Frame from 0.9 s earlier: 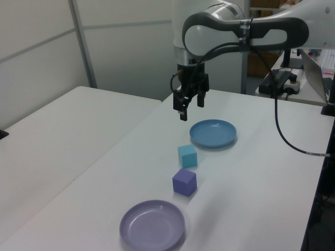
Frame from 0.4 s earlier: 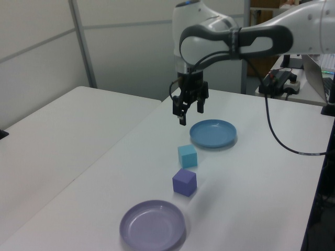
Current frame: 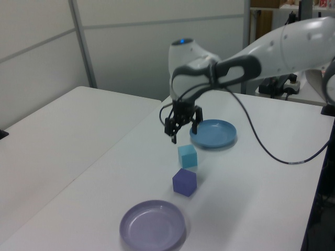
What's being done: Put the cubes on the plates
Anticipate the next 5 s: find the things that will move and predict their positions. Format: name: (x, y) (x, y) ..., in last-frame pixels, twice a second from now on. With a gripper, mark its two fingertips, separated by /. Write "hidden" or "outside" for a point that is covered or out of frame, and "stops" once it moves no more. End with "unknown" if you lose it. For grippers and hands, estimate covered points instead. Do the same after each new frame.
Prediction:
light blue cube: (187, 156) (187, 156) (188, 156) (194, 147) (208, 123) (217, 125) (216, 128) stops
gripper: (194, 133)/(176, 142) (197, 149)/(175, 156) (201, 153)/(180, 161) (197, 151)/(184, 156) (219, 117)/(211, 125) (223, 124)/(216, 132) (220, 114)/(209, 125) (199, 129)/(187, 140) (194, 161)/(177, 174) (196, 167)/(180, 181) (199, 158)/(186, 173)

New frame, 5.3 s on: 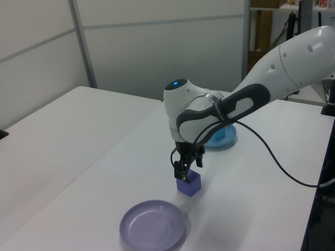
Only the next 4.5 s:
purple cube: (189, 183) (187, 182) (187, 181) (180, 182) (165, 184) (157, 208) (157, 215) stops
gripper: (200, 167)/(187, 183) (198, 167)/(184, 181) (198, 169)/(183, 181) (192, 177)/(182, 185) (169, 178)/(161, 189) (159, 201)/(151, 216) (160, 182)/(147, 203) (198, 117)/(181, 133) (201, 114)/(183, 126) (200, 116)/(183, 128)

